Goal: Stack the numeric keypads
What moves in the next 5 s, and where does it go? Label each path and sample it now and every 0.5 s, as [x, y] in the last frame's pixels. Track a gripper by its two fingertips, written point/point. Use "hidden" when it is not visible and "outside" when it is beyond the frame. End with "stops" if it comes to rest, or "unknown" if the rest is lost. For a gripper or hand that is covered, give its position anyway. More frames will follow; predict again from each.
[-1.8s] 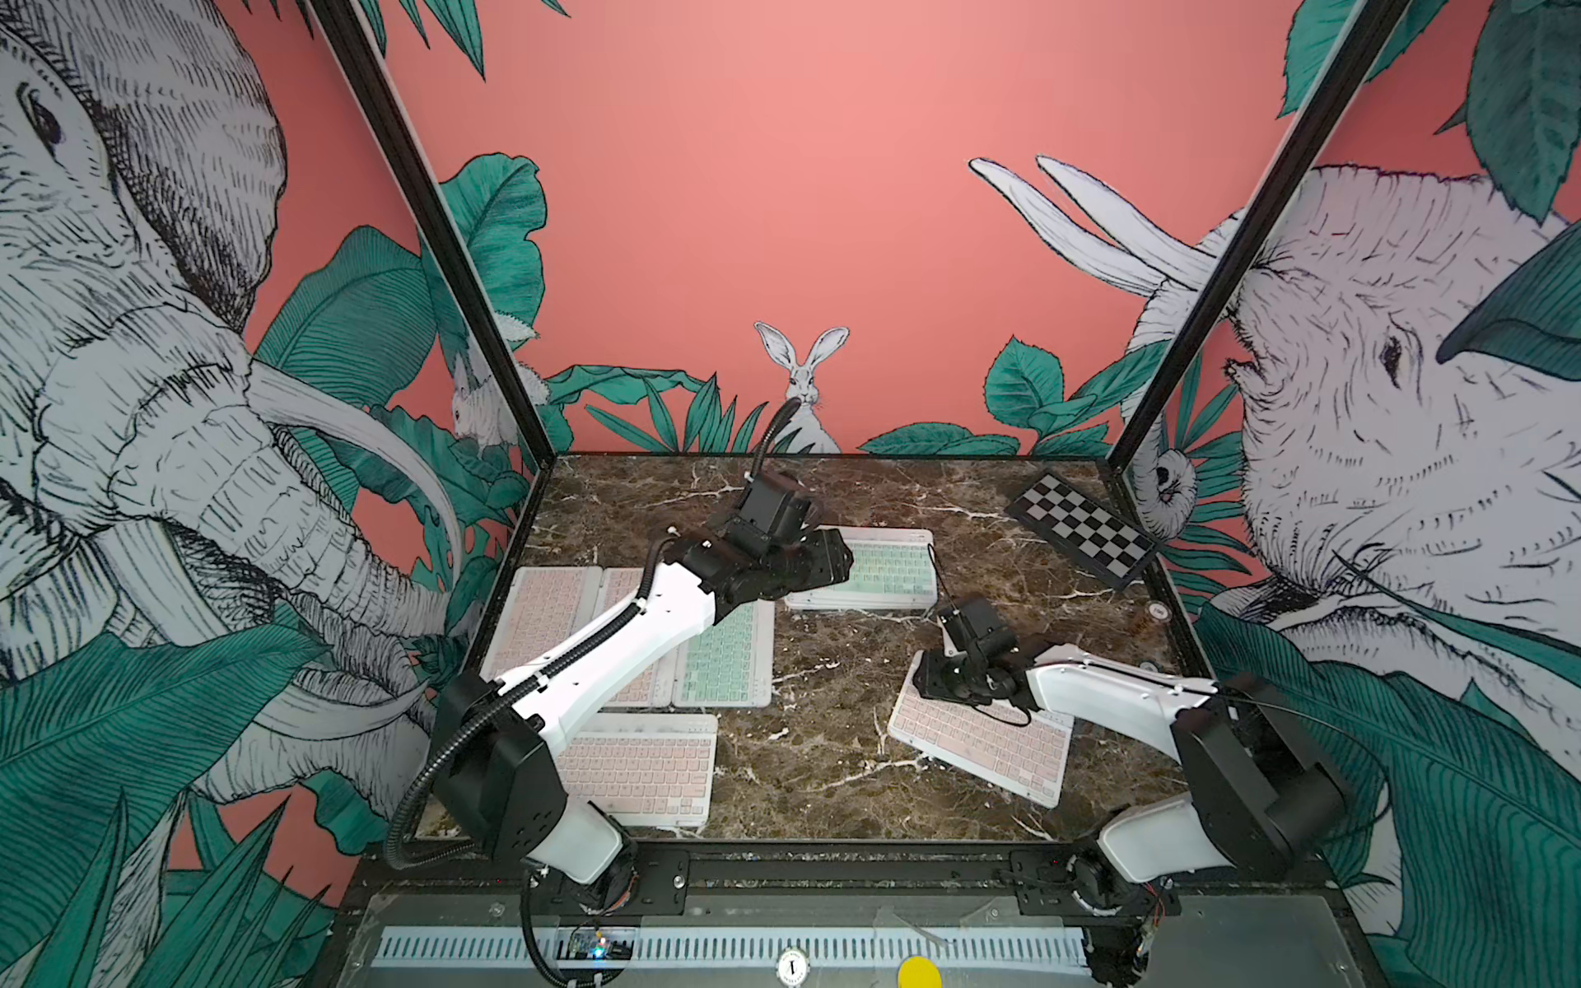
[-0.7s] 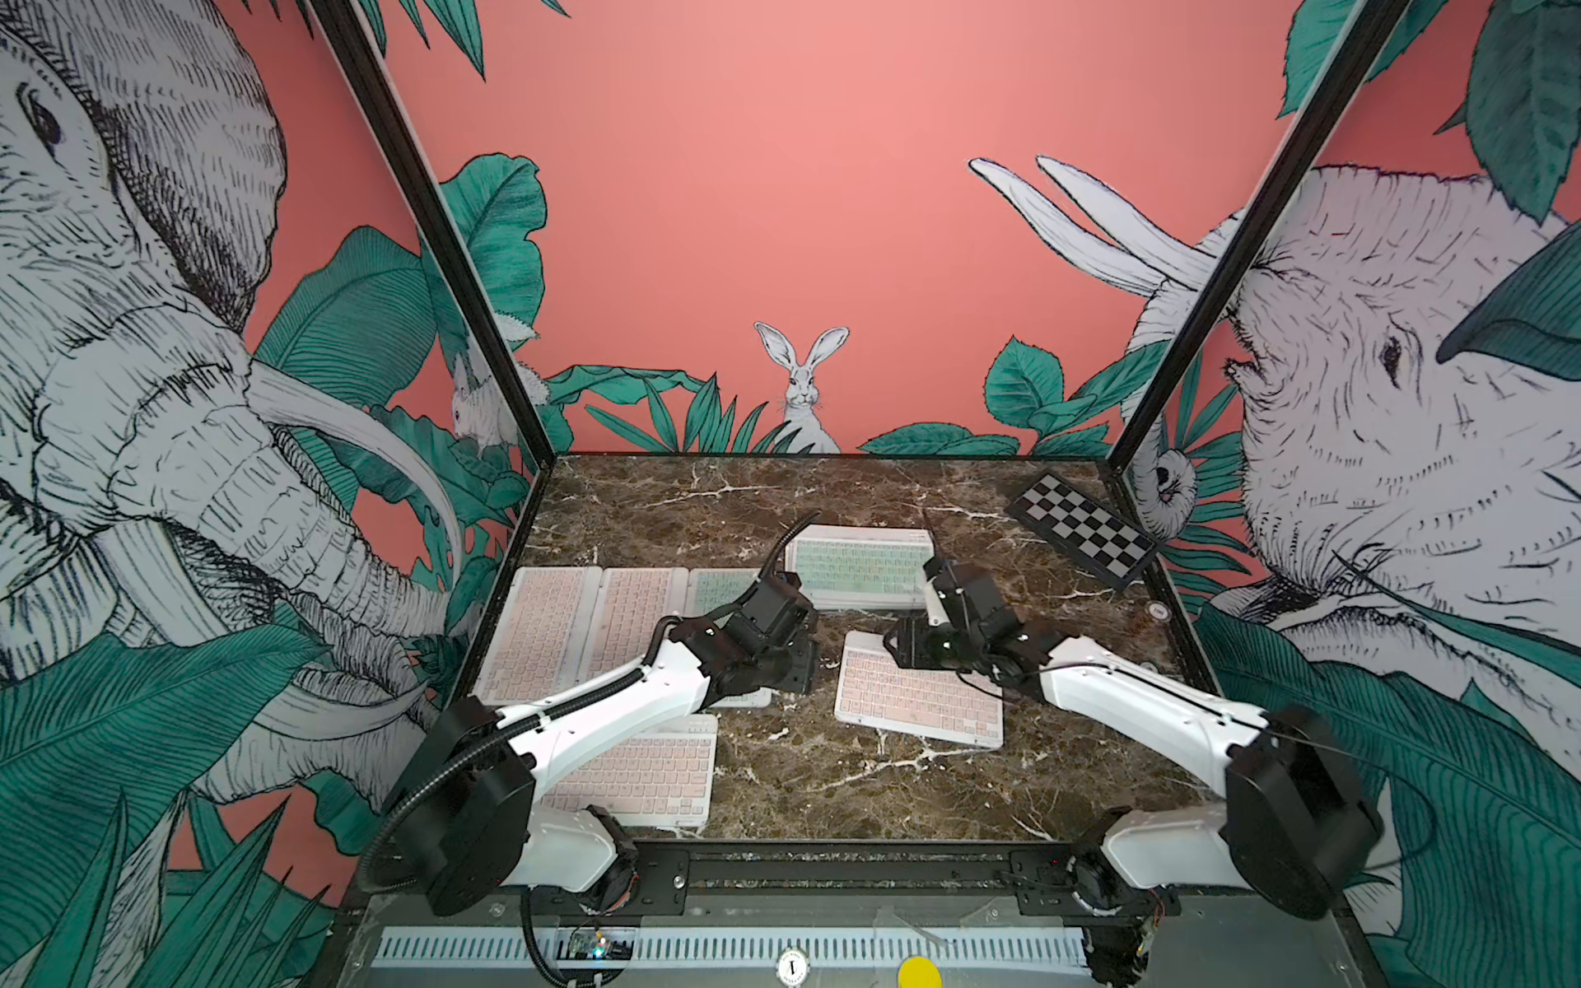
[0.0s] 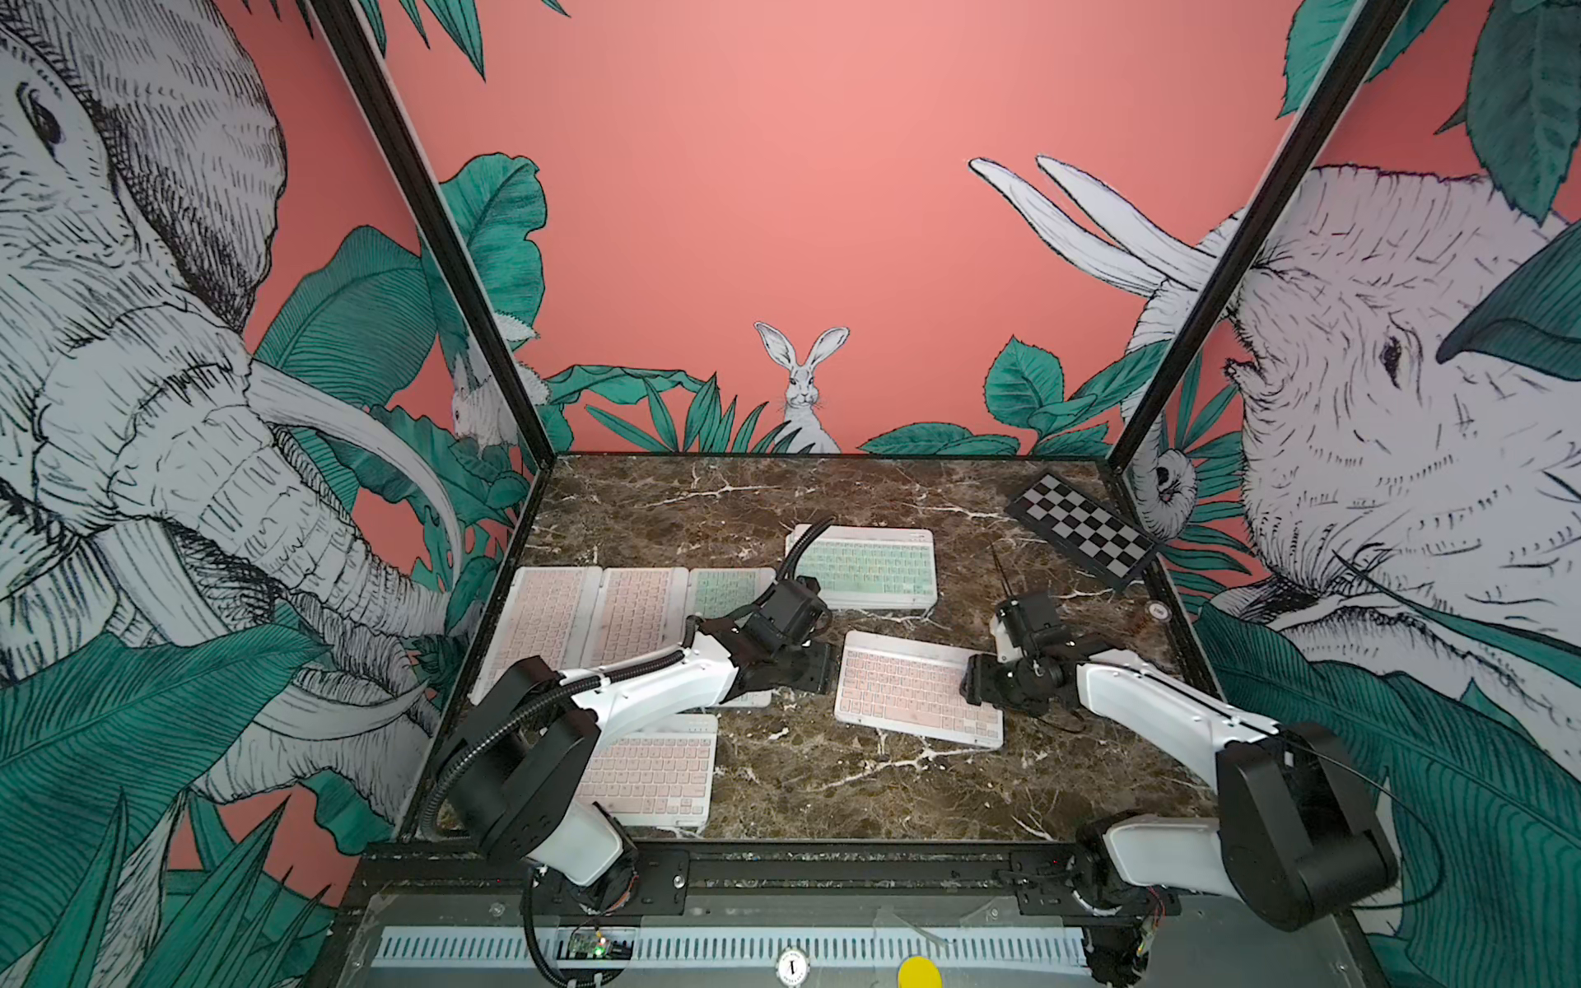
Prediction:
pink keypad: [921, 689] [907, 687] [889, 689] [889, 689] [889, 689] [889, 689] [889, 689] [889, 689] stops
robot's right gripper: [963, 690]/[1000, 698] [944, 685]/[979, 691] [934, 676]/[968, 684] [952, 694]/[987, 702] [938, 709]/[974, 715] [930, 707]/[966, 713] [937, 691]/[975, 696] [932, 698]/[968, 700] [928, 700]/[965, 703] [927, 693]/[961, 697] [924, 687]/[955, 696]

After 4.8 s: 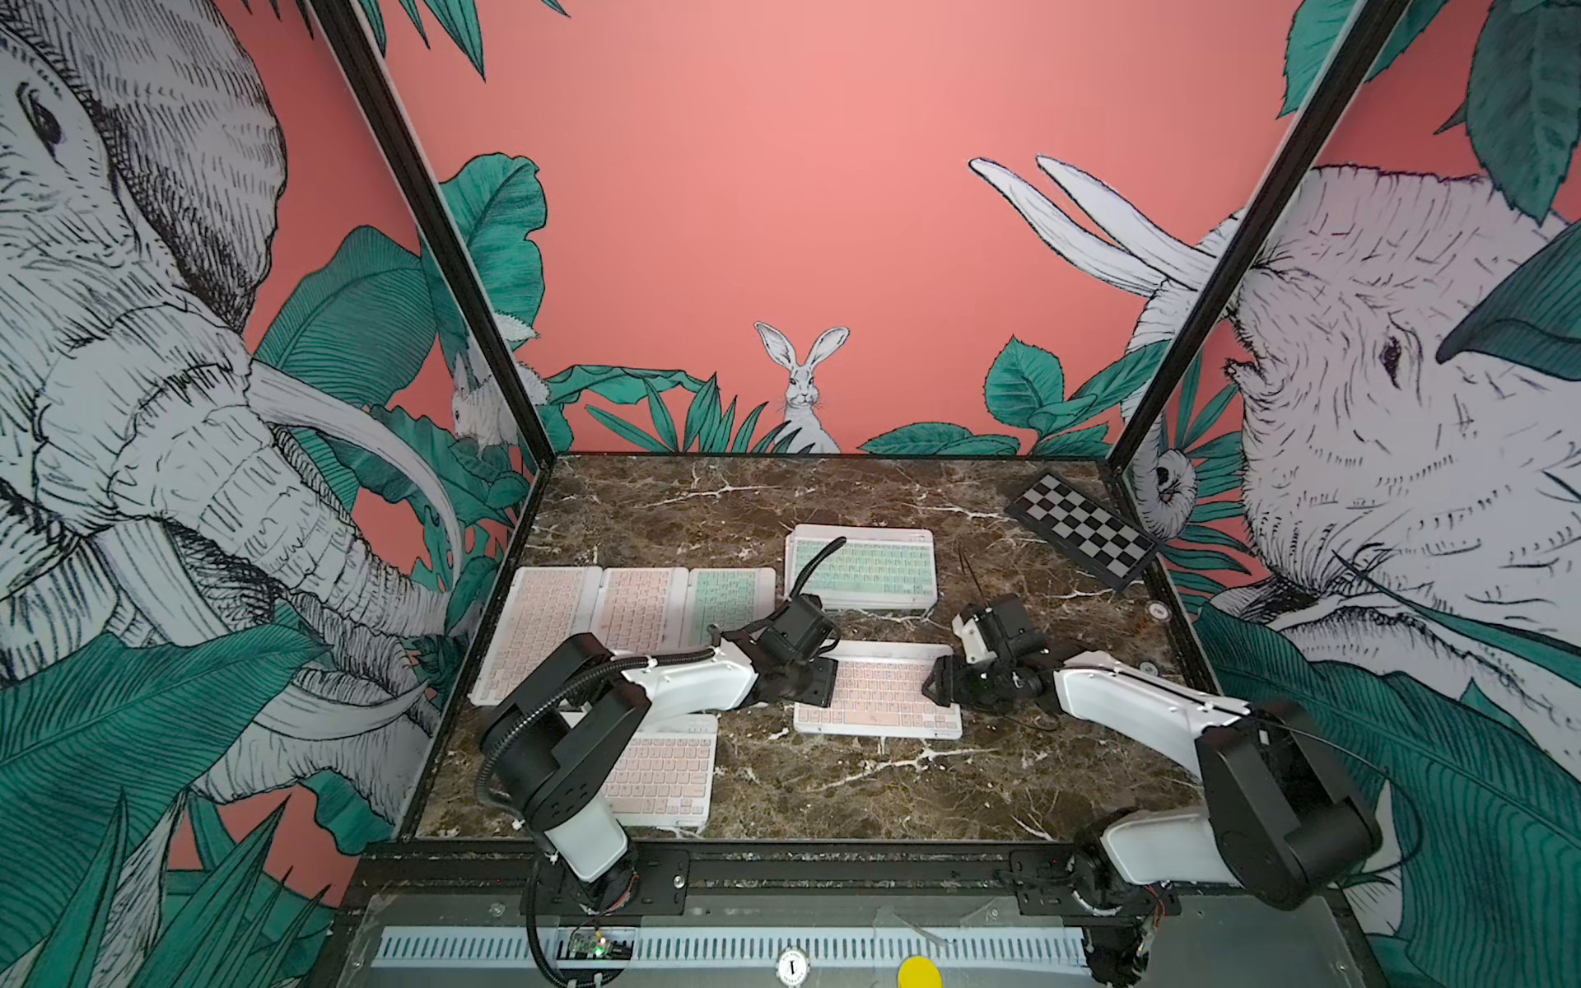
pink keypad: [877, 689] [876, 689] [875, 688] [877, 684] [877, 685] [877, 687] [889, 688] [896, 679] [892, 641] [888, 603] [878, 575]
robot's left gripper: [799, 679]/[834, 686] [796, 678]/[832, 685] [797, 678]/[831, 686] [798, 677]/[833, 685] [799, 677]/[833, 685] [799, 677]/[833, 686] [818, 679]/[851, 688] [821, 681]/[853, 690] [813, 658]/[848, 668] [781, 589]/[820, 591] [745, 555]/[785, 551]
robot's right gripper: [923, 690]/[956, 697] [924, 684]/[953, 697] [928, 683]/[953, 699] [934, 673]/[956, 690] [933, 675]/[955, 693] [933, 677]/[955, 694] [921, 682]/[942, 698] [930, 685]/[941, 692] [935, 665]/[936, 666] [926, 605]/[927, 606] [898, 533]/[899, 534]

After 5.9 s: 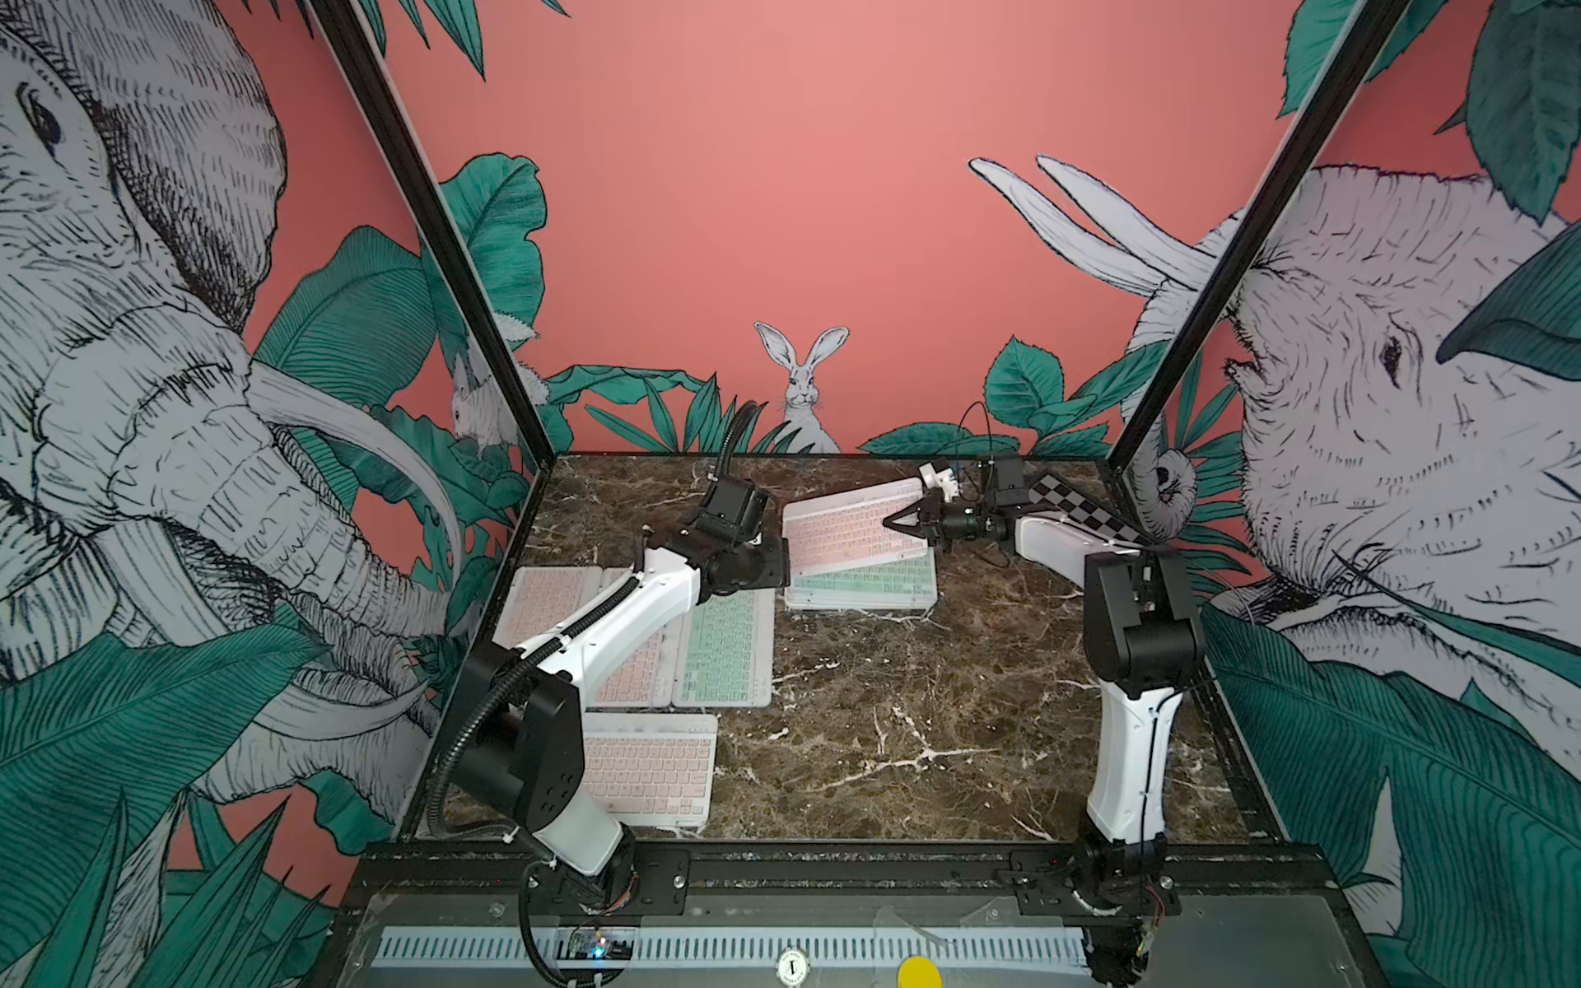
robot's left gripper: [748, 568]/[786, 564] [748, 568]/[786, 565] [748, 571]/[785, 567] [748, 574]/[785, 570] [749, 574]/[786, 570] [752, 576]/[788, 571] [755, 575]/[791, 570] [754, 583]/[790, 579] [737, 599]/[774, 594] [688, 686]/[728, 678] [664, 748]/[706, 739]
robot's right gripper: [885, 522]/[885, 523] [894, 528]/[895, 530] [893, 540]/[894, 542] [894, 543]/[894, 544] [896, 545]/[898, 549] [903, 546]/[911, 557] [913, 547]/[925, 558] [924, 553]/[941, 564] [941, 547]/[960, 557] [904, 598]/[924, 606] [884, 608]/[904, 614]

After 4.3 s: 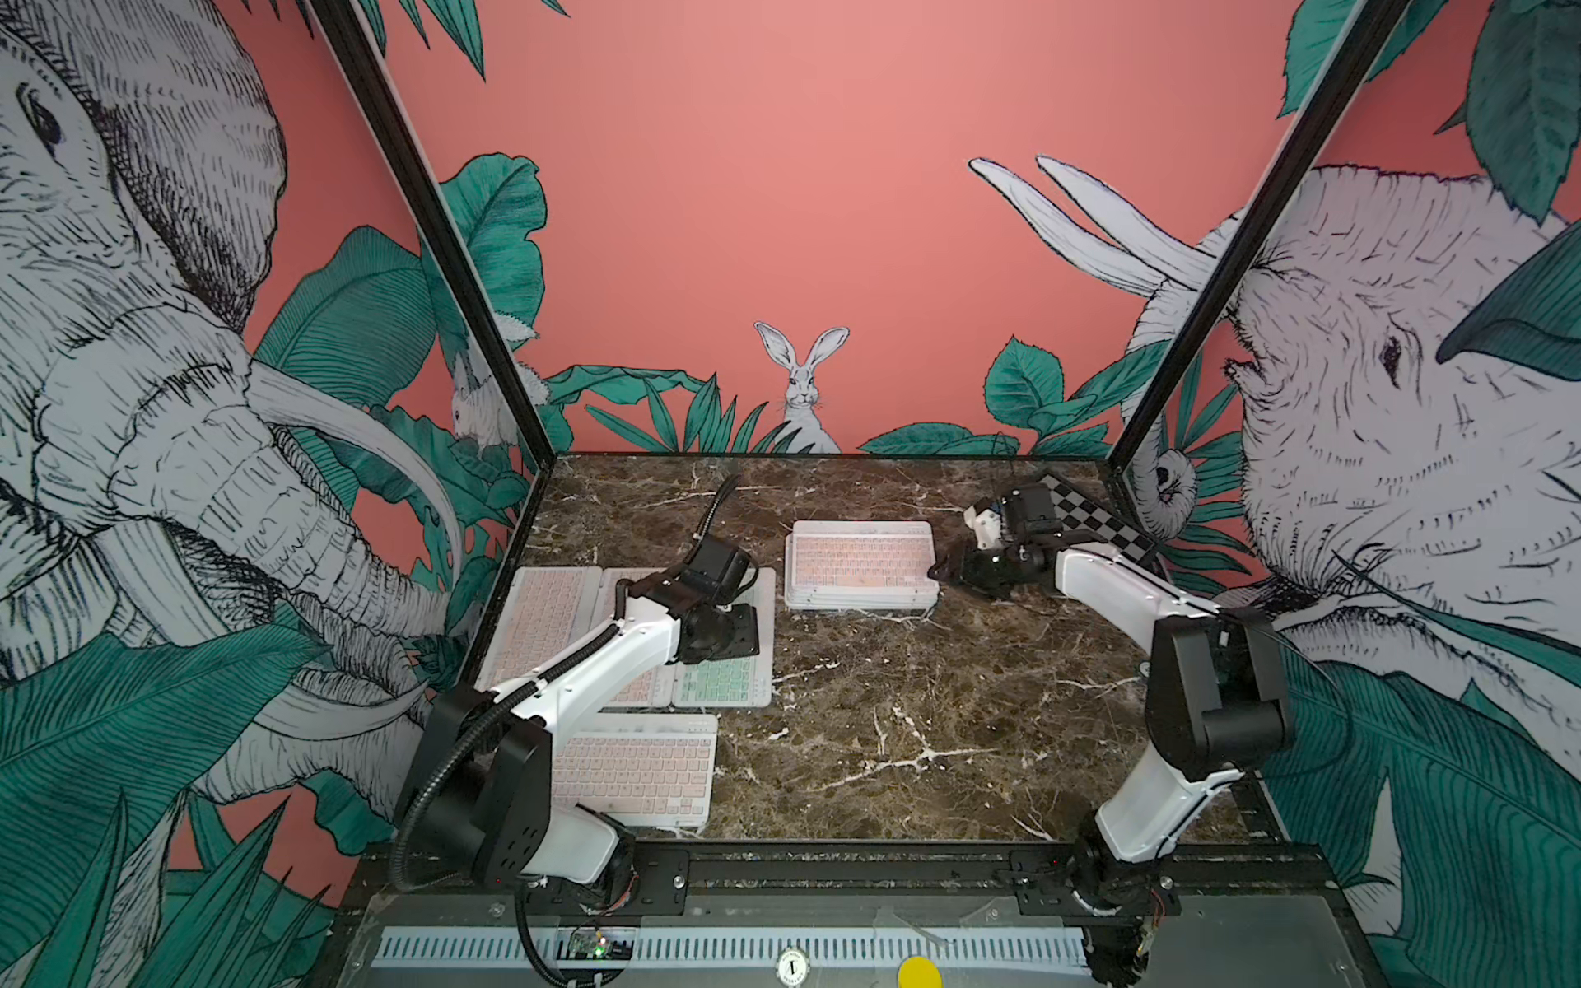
pink keypad: [627, 771] [627, 771] [627, 771] [630, 768] [647, 766] [692, 761] [739, 761] [768, 761] stops
robot's left gripper: [712, 645]/[751, 639] [666, 736]/[708, 727] [674, 753]/[715, 746] [680, 753]/[721, 747] [698, 750]/[739, 748] [744, 746]/[784, 747] [799, 743]/[838, 745] [830, 741]/[869, 746] [768, 740]/[810, 742] [756, 749]/[798, 752] [784, 752]/[824, 758]
robot's right gripper: [928, 573]/[949, 582] [884, 600]/[903, 607] [890, 605]/[910, 610] [894, 610]/[914, 616] [894, 611]/[915, 617] [896, 615]/[917, 621] [904, 610]/[924, 616] [934, 606]/[953, 614] stops

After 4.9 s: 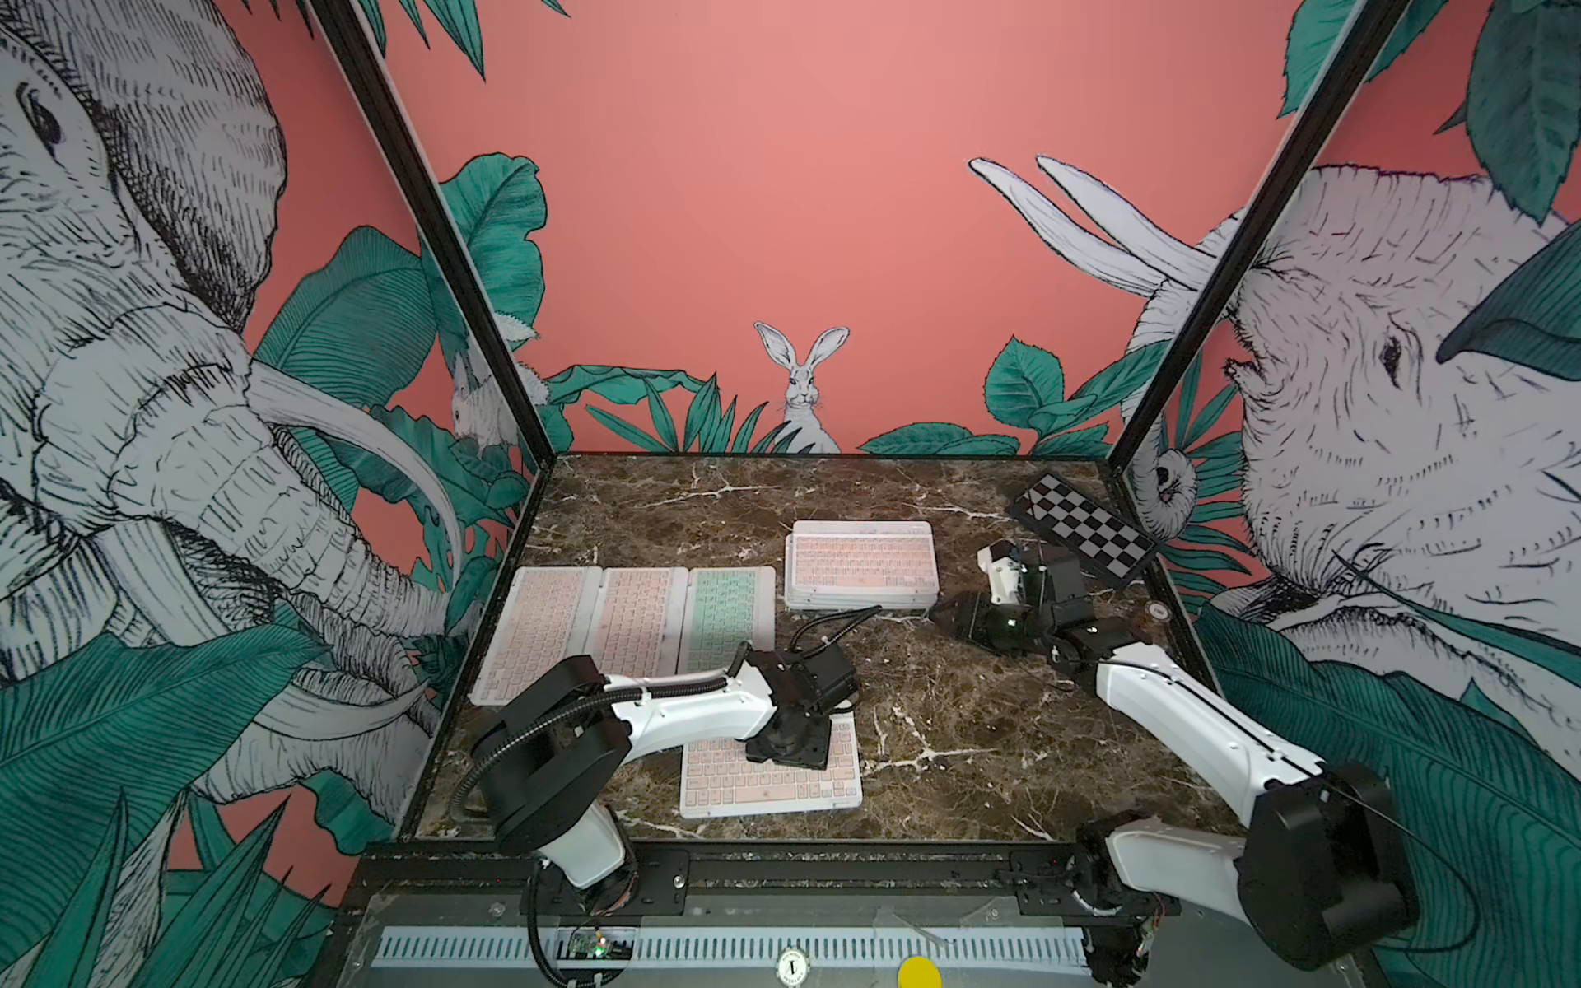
pink keypad: [771, 761] [816, 754] [857, 747] [874, 741] [874, 738] [874, 724] [874, 721] [874, 721] [888, 719] stops
robot's left gripper: [776, 753]/[816, 757] [820, 749]/[860, 756] [862, 739]/[902, 748] [885, 724]/[924, 734] [883, 710]/[921, 719] [874, 689]/[911, 698] [779, 714]/[821, 718] [777, 735]/[818, 737] [802, 722]/[842, 725] stops
robot's right gripper: [931, 614]/[951, 623] [941, 613]/[961, 621] [962, 611]/[983, 620] [968, 613]/[989, 622] [973, 614]/[994, 623] [978, 607]/[1000, 617] [976, 662]/[1002, 668] [960, 692]/[989, 694] [959, 697]/[988, 700] [962, 712]/[991, 715] [958, 721]/[987, 725]

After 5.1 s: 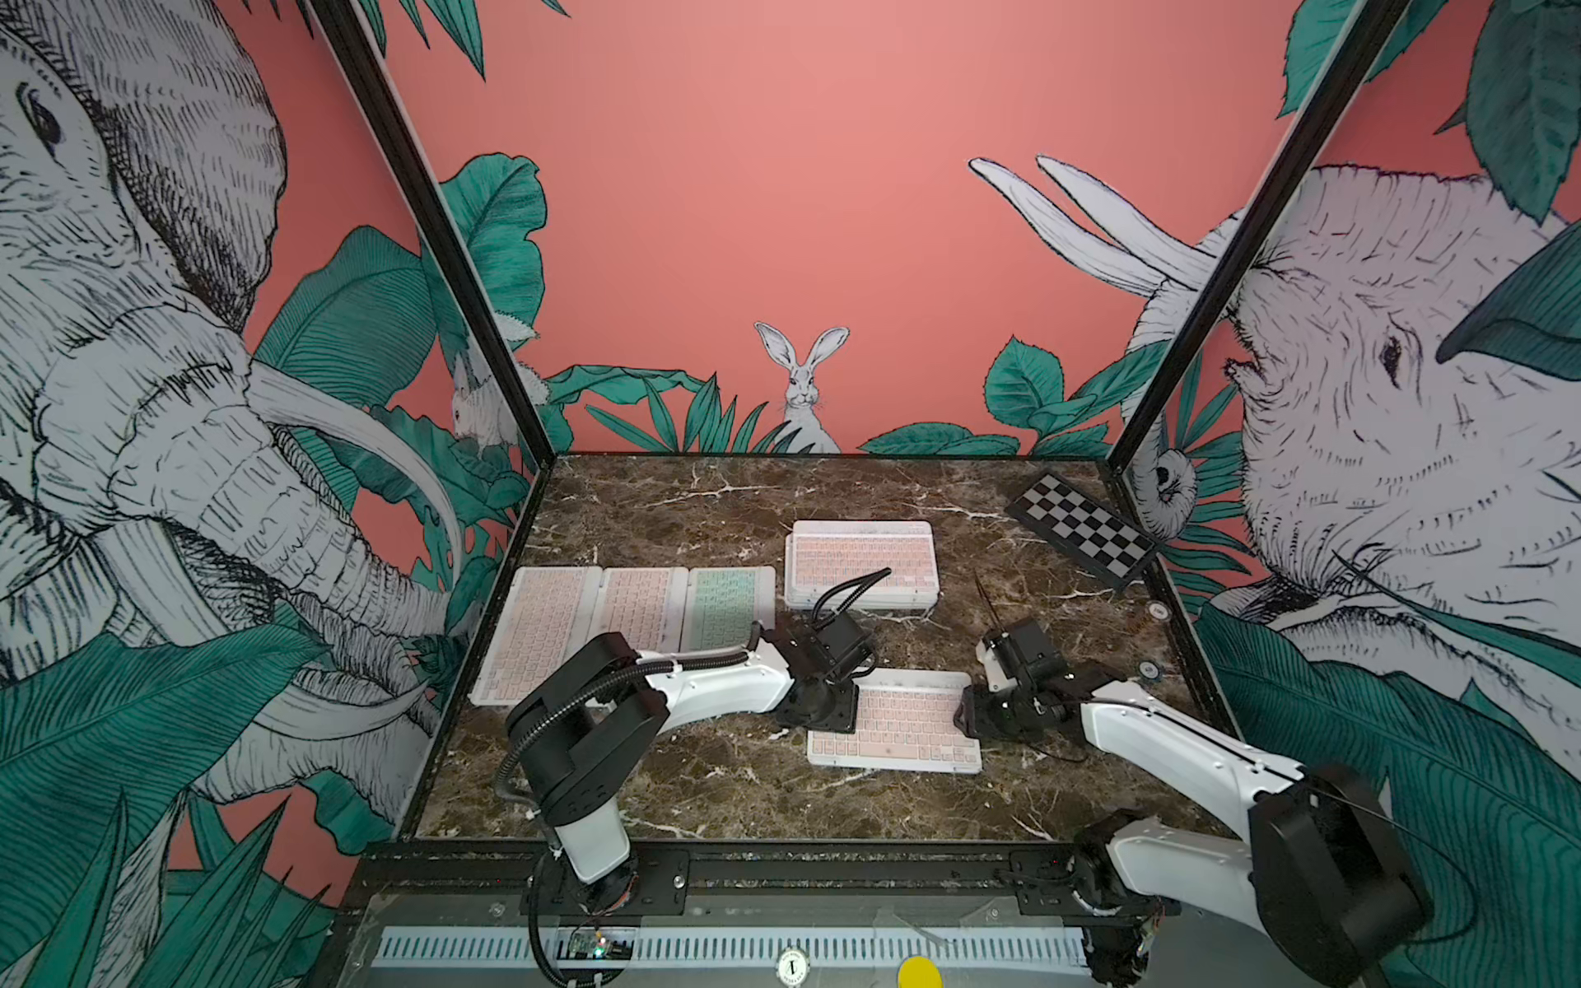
pink keypad: [894, 719] [896, 719] [897, 719] [897, 717] [895, 716] [892, 711] [904, 706] [917, 704] [919, 682] [902, 608] [887, 583]
robot's left gripper: [810, 717]/[849, 720] [813, 718]/[852, 721] [813, 718]/[852, 721] [812, 719]/[851, 721] [811, 718]/[850, 723] [809, 716]/[846, 722] [821, 710]/[858, 717] [835, 706]/[871, 713] [801, 695]/[841, 701] [774, 608]/[815, 605] [772, 600]/[813, 597]
robot's right gripper: [956, 721]/[985, 725] [951, 721]/[979, 726] [951, 713]/[976, 722] [954, 706]/[976, 719] [955, 705]/[975, 717] [955, 704]/[974, 716] [949, 703]/[963, 714] [950, 712]/[960, 719] [952, 691]/[953, 691] [938, 616]/[939, 617] [904, 555]/[905, 556]

